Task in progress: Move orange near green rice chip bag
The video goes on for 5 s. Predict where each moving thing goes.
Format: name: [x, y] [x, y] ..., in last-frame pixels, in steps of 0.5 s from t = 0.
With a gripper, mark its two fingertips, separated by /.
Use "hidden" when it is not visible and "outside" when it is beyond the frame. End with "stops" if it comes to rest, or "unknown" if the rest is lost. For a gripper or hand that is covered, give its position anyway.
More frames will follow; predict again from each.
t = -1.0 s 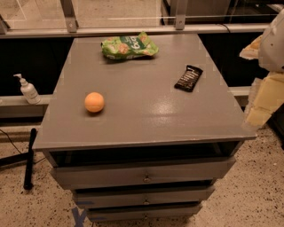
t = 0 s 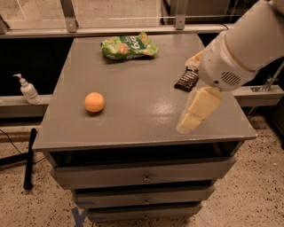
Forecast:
orange: [95, 102] [95, 102] [95, 102] [95, 102] [95, 102] [94, 101] [95, 100] [105, 89] [114, 78] [124, 67] [136, 52]
robot gripper: [182, 129]/[186, 64] [136, 130]/[149, 72] [102, 130]/[121, 78] [92, 125]/[111, 80] [82, 119]/[102, 82] [82, 110]/[93, 89] [84, 105]/[92, 89] [93, 94]/[101, 78] [102, 83]/[110, 67] [113, 72]/[120, 55] [126, 56]/[134, 41]

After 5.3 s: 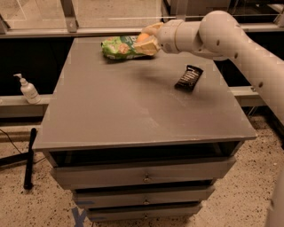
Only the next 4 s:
orange: [145, 42] [150, 47] [154, 54] stops
robot gripper: [135, 46]/[142, 31] [142, 52]/[147, 38] [145, 58]/[151, 46] [145, 59]/[151, 47] [144, 59]/[150, 48] [141, 64]/[159, 43] [139, 68]/[166, 37] [148, 64]/[175, 30] [163, 59]/[192, 22]

